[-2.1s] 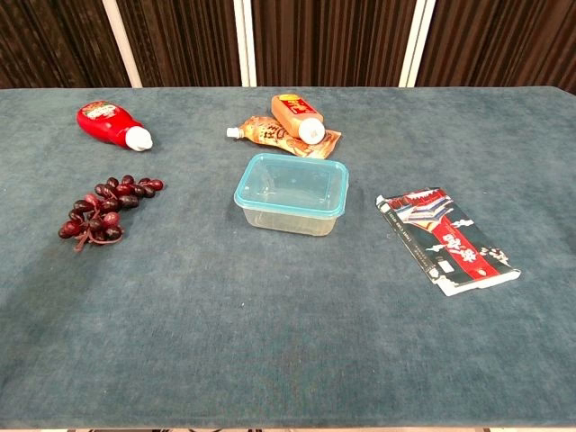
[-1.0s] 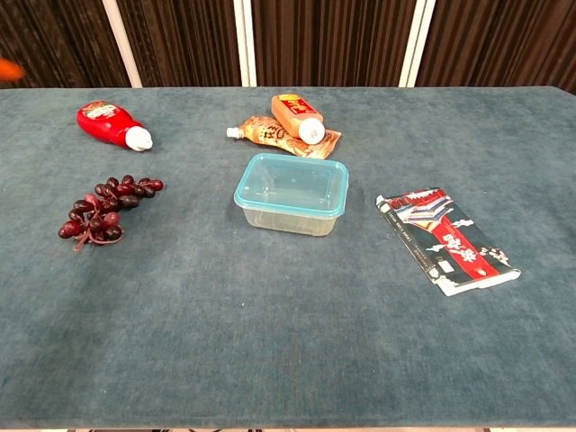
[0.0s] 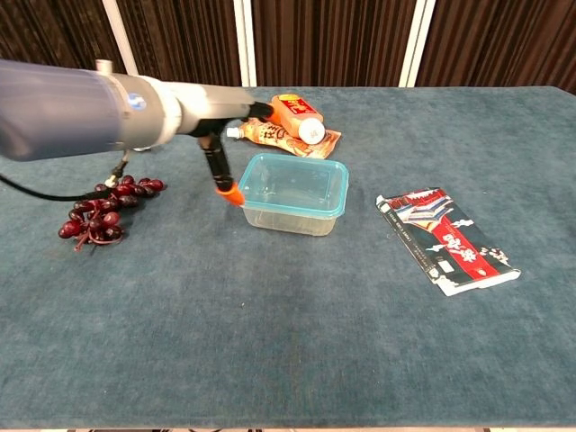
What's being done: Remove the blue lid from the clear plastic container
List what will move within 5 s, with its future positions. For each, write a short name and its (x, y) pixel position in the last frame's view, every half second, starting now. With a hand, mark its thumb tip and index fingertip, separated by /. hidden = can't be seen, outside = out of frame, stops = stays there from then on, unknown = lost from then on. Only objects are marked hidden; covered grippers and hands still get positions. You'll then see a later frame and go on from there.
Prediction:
clear plastic container: (292, 196) (292, 196) (292, 196) (295, 202) (296, 216) (294, 220) (306, 222) (327, 225) (340, 232) (350, 237) (359, 243)
blue plastic lid: (292, 185) (292, 185) (292, 185) (296, 191) (298, 205) (296, 209) (308, 211) (329, 214) (342, 222) (353, 227) (363, 233)
left robot hand: (242, 203)/(280, 123) (266, 223)/(303, 149) (286, 229)/(318, 158) (296, 232)/(330, 159) (292, 247)/(340, 173) (289, 251)/(336, 182) (299, 254)/(350, 184) (318, 257)/(373, 185) (332, 266)/(384, 193) (343, 271)/(396, 198) (351, 277)/(405, 203)
right robot hand: outside outside outside outside outside outside outside (574, 229)/(568, 110) (481, 271)/(466, 151) (421, 281)/(414, 167) (409, 279)/(413, 168)

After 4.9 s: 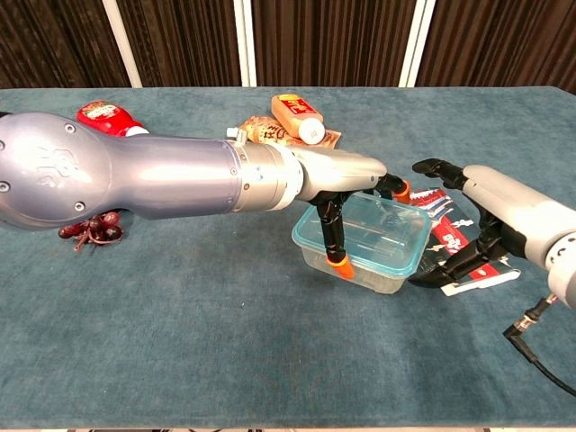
blue plastic lid: (363, 233) (364, 231) (362, 230) (360, 230) (359, 228) (361, 228) (363, 230) (362, 227) (363, 219) (370, 204) (376, 188)
left robot hand: (351, 277)/(405, 203) (353, 275)/(407, 201) (351, 274)/(404, 199) (349, 275)/(402, 200) (349, 273)/(402, 198) (350, 273)/(403, 198) (353, 276)/(406, 202) (358, 279)/(412, 201) (368, 285)/(420, 202) (369, 285)/(421, 200) (358, 265)/(414, 179)
right robot hand: (409, 280)/(412, 167) (409, 278)/(417, 170) (407, 277)/(418, 171) (404, 275)/(422, 175) (406, 275)/(428, 179) (407, 276)/(429, 179) (401, 271)/(429, 180) (391, 262)/(426, 176) (391, 249)/(425, 156) (404, 229)/(431, 152) (416, 202)/(426, 175)

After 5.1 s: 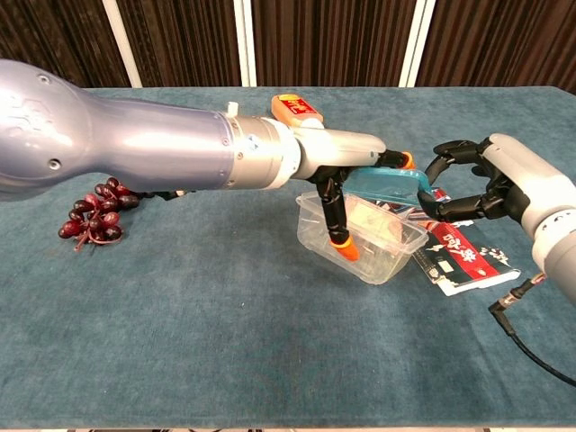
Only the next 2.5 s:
clear plastic container: (360, 234) (359, 234) (350, 247) stops
blue plastic lid: (377, 184) (378, 173) (397, 143) (441, 165) (445, 202) (445, 202)
left robot hand: (356, 259)/(412, 173) (346, 231)/(403, 143) (309, 164)/(366, 63) (221, 138)/(276, 26) (138, 151)/(205, 25) (18, 175)/(82, 38)
right robot hand: (419, 194)/(425, 181) (420, 180)/(428, 167) (432, 137)/(438, 127) (482, 155)/(489, 142) (508, 117)/(537, 48) outside

